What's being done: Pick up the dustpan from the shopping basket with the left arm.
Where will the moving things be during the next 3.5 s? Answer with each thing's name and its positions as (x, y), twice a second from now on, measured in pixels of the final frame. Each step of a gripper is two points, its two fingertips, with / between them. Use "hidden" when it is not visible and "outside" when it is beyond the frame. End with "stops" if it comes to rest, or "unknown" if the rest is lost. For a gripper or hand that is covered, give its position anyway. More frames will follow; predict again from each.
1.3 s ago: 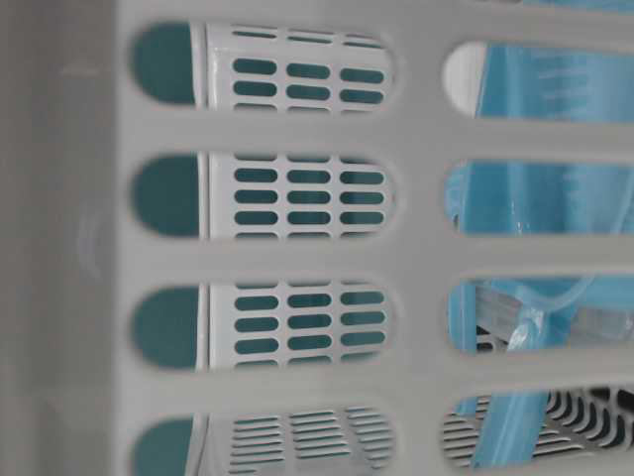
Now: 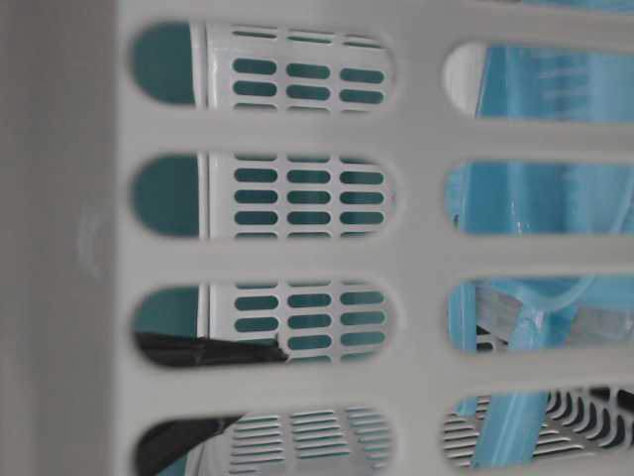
blue plastic dustpan: (563, 188) (563, 188) (565, 194) (494, 199) (140, 190) (95, 184) (95, 178) (95, 177)
black robot gripper: (287, 355)/(279, 386) (420, 364)/(485, 427) (490, 376)/(558, 431) (469, 383)/(515, 429) (172, 385)/(190, 432) (90, 383)/(95, 424) (84, 376)/(84, 416) (84, 375)/(84, 415)

